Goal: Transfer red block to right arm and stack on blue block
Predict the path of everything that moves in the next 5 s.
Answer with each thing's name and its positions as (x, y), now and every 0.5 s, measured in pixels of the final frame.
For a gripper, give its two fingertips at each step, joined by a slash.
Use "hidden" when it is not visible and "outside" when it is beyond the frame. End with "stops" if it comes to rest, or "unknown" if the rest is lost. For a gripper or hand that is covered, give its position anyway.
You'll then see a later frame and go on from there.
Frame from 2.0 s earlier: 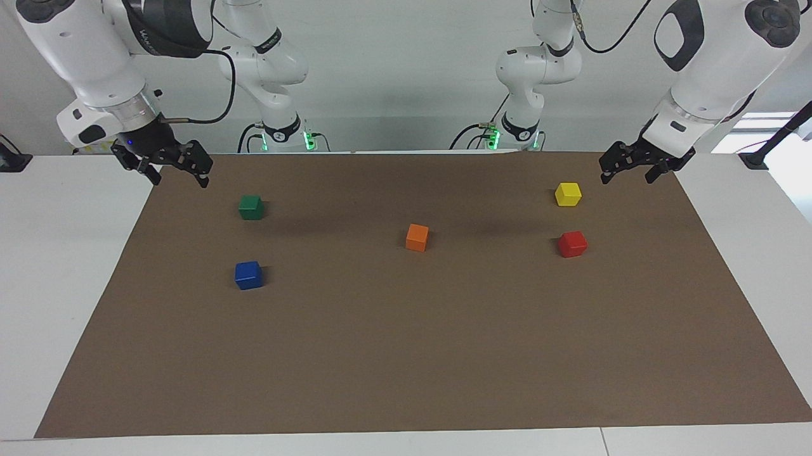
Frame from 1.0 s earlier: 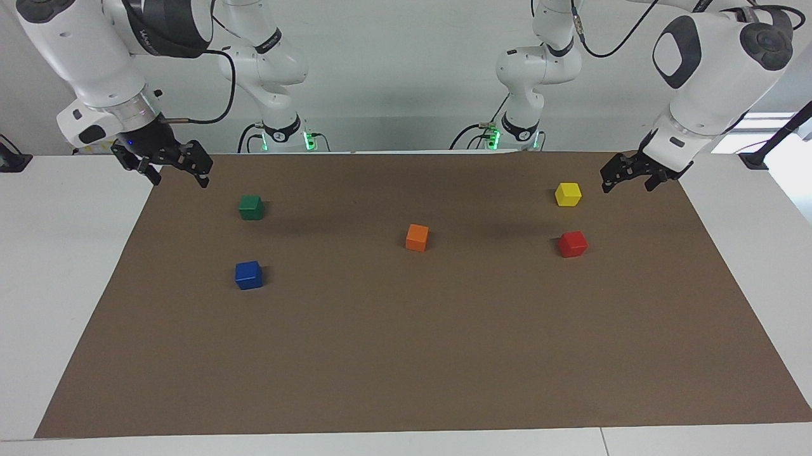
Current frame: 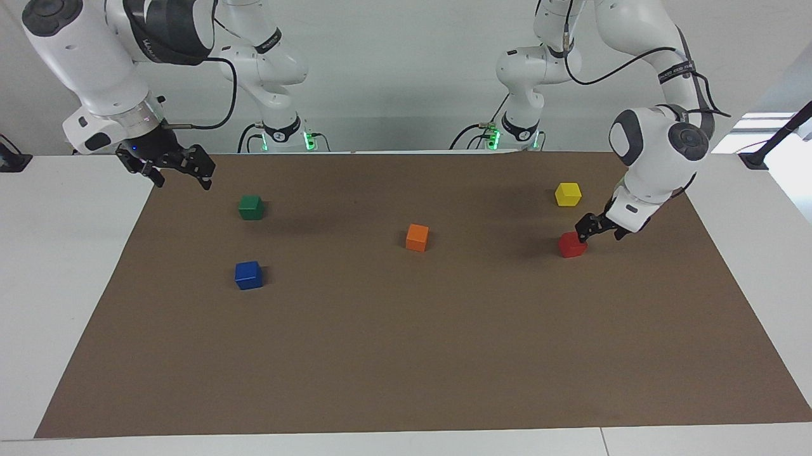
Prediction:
red block: (572, 244) (572, 244) (572, 244) (573, 245) (571, 245) (558, 228) (542, 210) (522, 204) (491, 202) (460, 199) (429, 195)
robot's left gripper: (580, 241)/(613, 238) (568, 244)/(599, 241) (559, 247)/(590, 243) (564, 249)/(582, 247) (562, 251)/(578, 245) (555, 235)/(567, 223) (541, 221)/(542, 203) (533, 216)/(528, 196) (504, 215)/(495, 195) (468, 212)/(460, 192) (431, 204)/(426, 186)
robot's right gripper: (163, 183)/(206, 186) (162, 183)/(206, 185) (162, 183)/(206, 186) (164, 185)/(208, 188) (195, 206)/(233, 203) (240, 225)/(262, 204) (287, 214)/(290, 183) (315, 218)/(305, 185) (312, 215)/(297, 188) (334, 222)/(320, 198) (355, 220)/(341, 198)

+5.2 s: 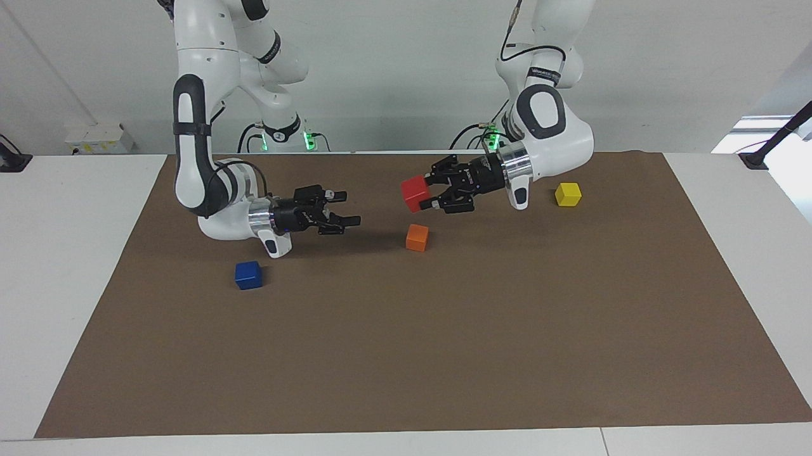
red block: (416, 194) (399, 199) (387, 200) (384, 206) (383, 210) (384, 211) (386, 213) (387, 215) (381, 222) (346, 237) (302, 246)
robot's left gripper: (421, 205)/(416, 187) (402, 211)/(399, 194) (389, 212)/(386, 194) (388, 217)/(384, 199) (386, 222)/(382, 204) (386, 223)/(382, 205) (389, 227)/(382, 197) (410, 237)/(402, 210) (484, 242)/(481, 218) (547, 234)/(553, 217) (590, 214)/(614, 201)
robot's right gripper: (360, 220)/(347, 197) (371, 225)/(360, 203) (383, 226)/(373, 204) (385, 226)/(376, 203) (387, 222)/(381, 208) (387, 223)/(381, 209) (390, 225)/(385, 211) (390, 226)/(385, 212) (383, 231)/(378, 218) (347, 249)/(347, 236) (296, 254)/(308, 244)

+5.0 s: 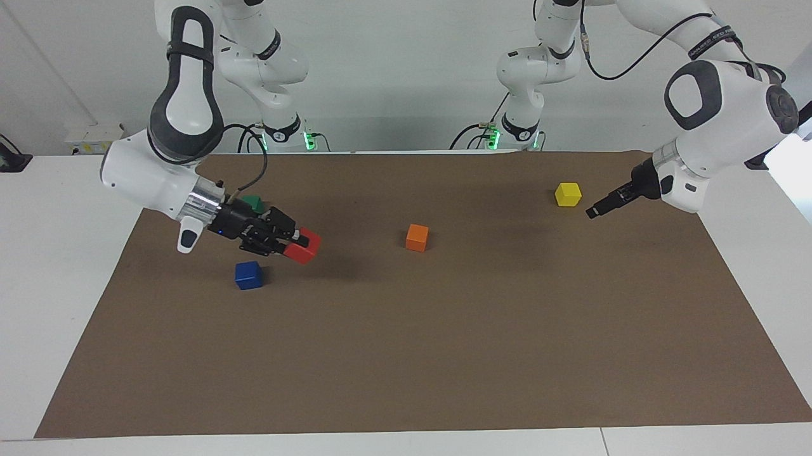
red block: (302, 246) (261, 251) (250, 242) (229, 248) (223, 258) (230, 265) (238, 269) stops
robot's left gripper: (590, 214)/(614, 201) (608, 199)/(639, 185) (610, 165)/(645, 156) (609, 163)/(646, 158) (608, 165)/(649, 160) (606, 165)/(647, 162) (603, 162)/(644, 159) stops
robot's right gripper: (296, 254)/(308, 244) (248, 257)/(268, 252) (237, 243)/(257, 241) (216, 252)/(238, 250) (212, 263)/(235, 259) (216, 269)/(239, 266) (229, 275)/(251, 271) stops

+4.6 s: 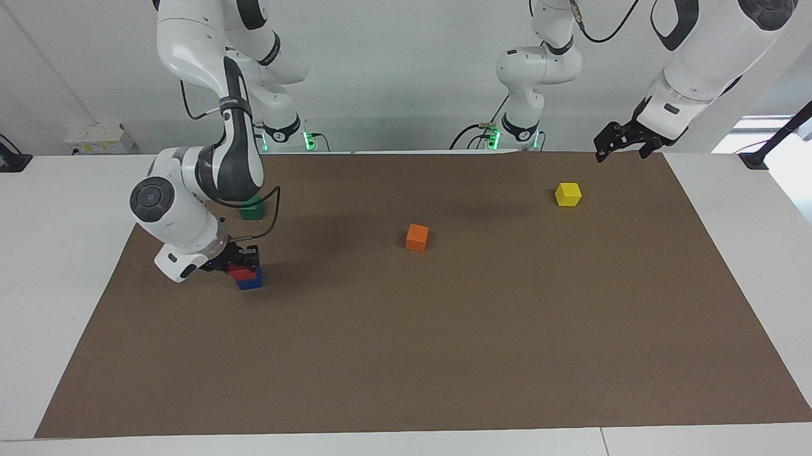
robot's right gripper: (230, 271)/(252, 268) (230, 270)/(252, 267) (230, 269)/(252, 266) (228, 269)/(250, 267) (228, 269)/(250, 266) (219, 269)/(256, 264) (213, 269)/(252, 264) (194, 228)/(236, 224) (167, 176)/(211, 173) (154, 165)/(198, 165) (146, 169)/(191, 170)

